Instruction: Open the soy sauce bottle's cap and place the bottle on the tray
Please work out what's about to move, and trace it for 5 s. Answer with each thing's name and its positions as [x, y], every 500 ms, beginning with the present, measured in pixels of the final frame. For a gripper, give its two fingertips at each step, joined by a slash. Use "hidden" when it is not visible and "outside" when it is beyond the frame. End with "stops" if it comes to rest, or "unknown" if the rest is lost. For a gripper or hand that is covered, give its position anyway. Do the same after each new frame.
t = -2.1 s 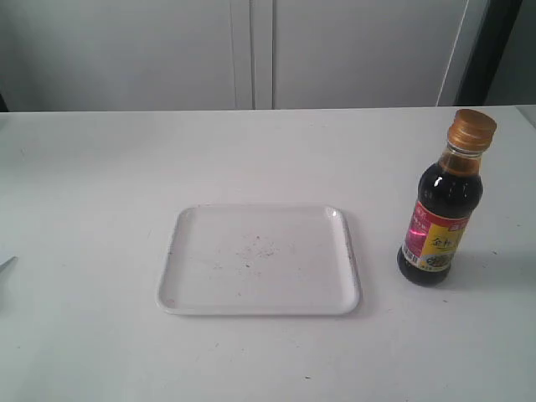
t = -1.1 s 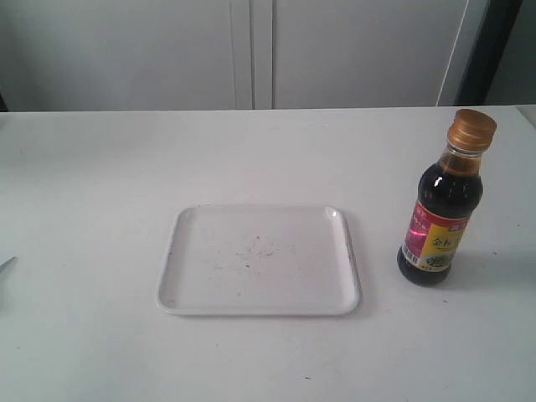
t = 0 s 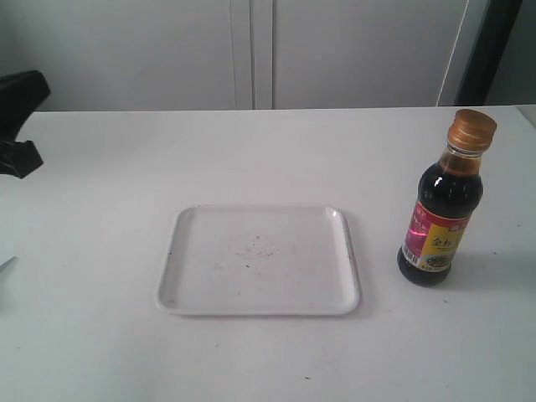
robot's left gripper: [42, 75]/[45, 75] [181, 90]/[184, 91] [277, 116]/[279, 118] [308, 152]/[331, 177] [348, 169]/[393, 225] [385, 172]/[434, 222] [412, 173]/[463, 218] [435, 181]/[488, 225] [427, 183]/[482, 223] [441, 173]/[499, 213] [440, 185]/[490, 219]

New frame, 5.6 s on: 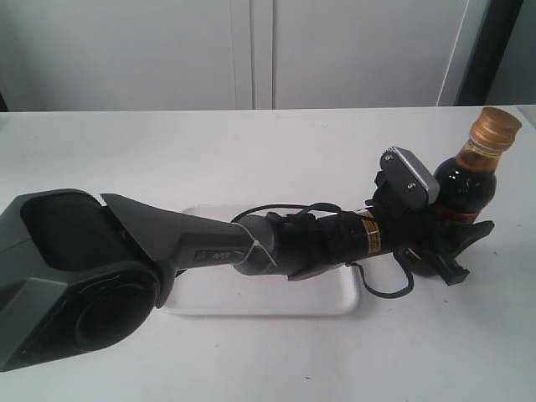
robot's right gripper: outside outside outside [521, 126]/[521, 126] [466, 153]/[466, 153] [446, 126]/[446, 126] [454, 126]/[454, 126] [473, 122]/[473, 122] [521, 99]/[521, 99] [530, 100]/[531, 100] outside

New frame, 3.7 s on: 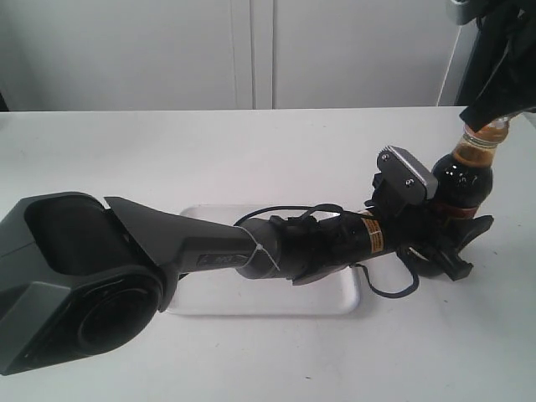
soy sauce bottle with orange flip cap: [455, 195] [455, 194] [455, 193] [456, 192] [456, 191] [458, 176] [426, 149] [401, 147] [339, 171] [281, 172] [263, 158]
robot's left gripper: [454, 189]/[494, 220] [455, 189]/[494, 220] [455, 189]/[495, 220] [455, 188]/[495, 219] [455, 185]/[495, 216] [459, 172]/[500, 204] [428, 145]/[468, 177] [404, 142]/[444, 179] [333, 161]/[371, 194] [284, 172]/[323, 202] [254, 162]/[296, 178]
robot's right gripper: [491, 112]/[491, 112] [526, 97]/[526, 97] outside outside outside outside outside outside outside stops

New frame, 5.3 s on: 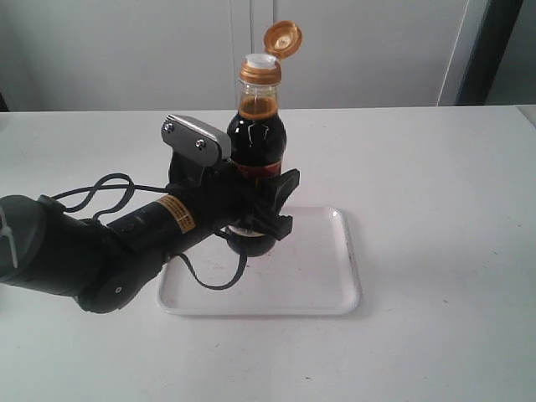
soy sauce bottle with orange flip cap: [257, 152] [264, 157] [269, 165] [268, 182] [258, 189] [247, 192] [238, 197] stops
robot's left gripper: [258, 155]/[300, 170] [261, 167]/[302, 181] [266, 174]/[306, 189] [269, 185]/[308, 205] [256, 191]/[295, 211] [243, 196]/[286, 215] [230, 199]/[279, 219] [228, 184]/[279, 205] [226, 151]/[280, 172] [218, 112]/[276, 134] [203, 68]/[267, 93]

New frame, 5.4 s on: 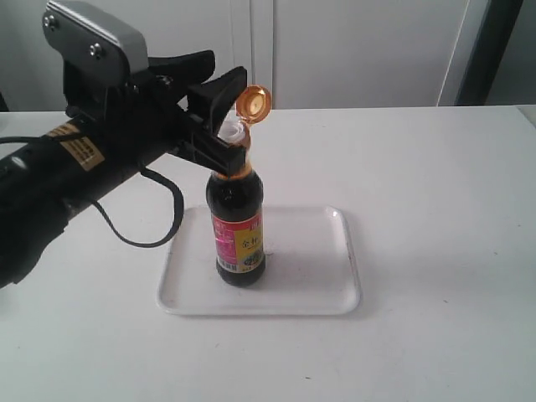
robot's left gripper: [212, 56]/[248, 72] [223, 79]/[226, 80] [123, 113]/[126, 114] [47, 133]/[51, 135] [1, 150]/[5, 152] outside outside outside outside outside outside
robot's right gripper: outside outside [531, 53]/[531, 53] [516, 125]/[516, 125] outside outside outside outside stops

